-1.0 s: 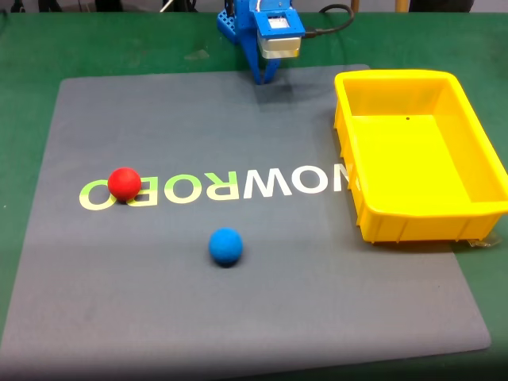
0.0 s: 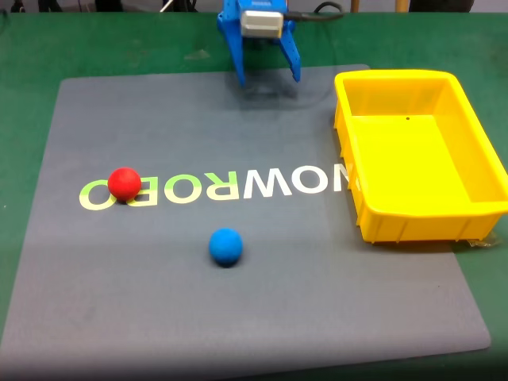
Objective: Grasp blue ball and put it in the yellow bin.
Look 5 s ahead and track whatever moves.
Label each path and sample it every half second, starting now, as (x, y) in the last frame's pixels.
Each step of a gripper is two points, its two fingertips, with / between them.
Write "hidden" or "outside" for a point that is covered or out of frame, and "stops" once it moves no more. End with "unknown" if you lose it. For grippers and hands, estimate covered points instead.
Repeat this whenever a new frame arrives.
blue ball: (225, 246) (225, 246) (225, 246) (225, 246) (217, 245) (208, 244) (239, 196) (310, 127) (354, 137) (397, 146) (414, 147)
gripper: (243, 86)/(298, 81) (228, 87)/(301, 82) (211, 159)/(284, 155) (194, 232)/(267, 229) (192, 241)/(248, 239) (190, 250)/(229, 249) (224, 210)/(256, 209) (299, 132)/(337, 128) (352, 112)/(397, 100) (405, 91)/(456, 71) (371, 87)/(411, 71)

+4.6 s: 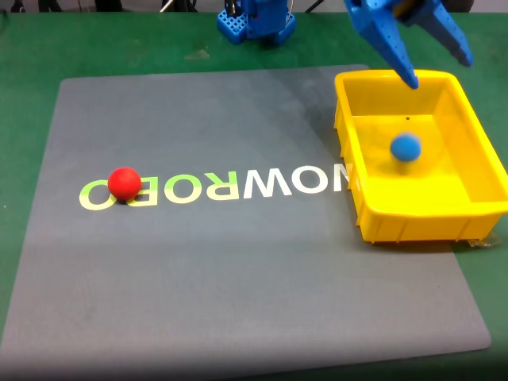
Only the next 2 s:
blue ball: (406, 148) (416, 147) (426, 146) (434, 146) (433, 148)
gripper: (415, 87)/(468, 65) (360, 87)/(396, 72) (305, 87)/(324, 79) (260, 86)/(266, 85) (256, 83)/(264, 83)

